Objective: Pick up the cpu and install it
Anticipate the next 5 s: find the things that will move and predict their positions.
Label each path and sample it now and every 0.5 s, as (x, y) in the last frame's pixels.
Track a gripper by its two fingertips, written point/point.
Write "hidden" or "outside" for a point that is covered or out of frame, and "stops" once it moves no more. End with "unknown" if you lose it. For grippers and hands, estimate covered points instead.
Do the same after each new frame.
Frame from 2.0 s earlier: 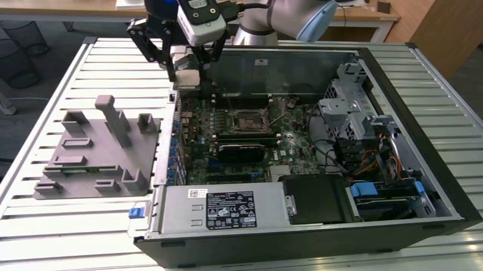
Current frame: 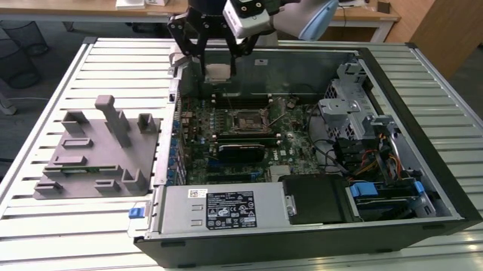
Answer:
silver CPU: (217, 73) (221, 73) (225, 72) (229, 72) stops
gripper: (230, 78)/(206, 78) (236, 76)/(213, 76) (242, 76)/(218, 76) (244, 76)/(220, 76) (244, 76)/(221, 75) (245, 77)/(221, 75) stops

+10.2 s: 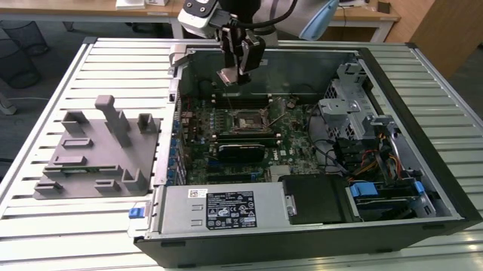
silver CPU: (232, 75) (233, 75) (233, 75) (234, 76) (235, 76) (236, 76) (241, 77) (246, 78) stops
gripper: (241, 87)/(231, 73) (241, 88)/(232, 74) (240, 89)/(233, 74) (239, 90)/(233, 75) (238, 90)/(234, 75) (240, 88)/(236, 74) (247, 88)/(243, 73) (250, 90)/(246, 76) stops

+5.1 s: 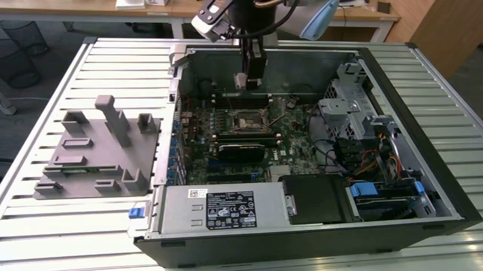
silver CPU: (248, 81) (248, 82) (248, 83) (249, 85) (249, 86) (249, 88) (250, 91) (250, 93) (250, 95) stops
gripper: (250, 93)/(247, 79) (250, 94)/(247, 80) (250, 96)/(247, 82) (251, 97)/(248, 83) (252, 97)/(249, 84) (252, 99)/(249, 86) (251, 101)/(249, 87) (252, 104)/(249, 90) (252, 106)/(249, 93) stops

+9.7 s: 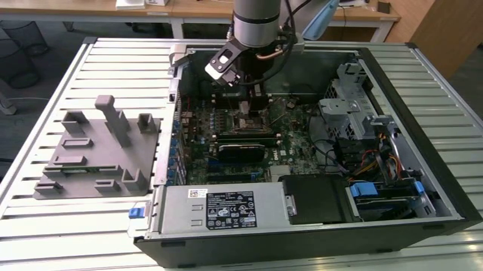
silver CPU: (251, 107) (251, 108) (251, 109) (251, 111) (250, 113) (250, 114) (250, 115) stops
gripper: (252, 119)/(250, 106) (252, 120)/(250, 106) (252, 121)/(250, 108) (252, 123)/(249, 110) (252, 124)/(249, 111) (251, 125)/(249, 112) (251, 127)/(249, 113) stops

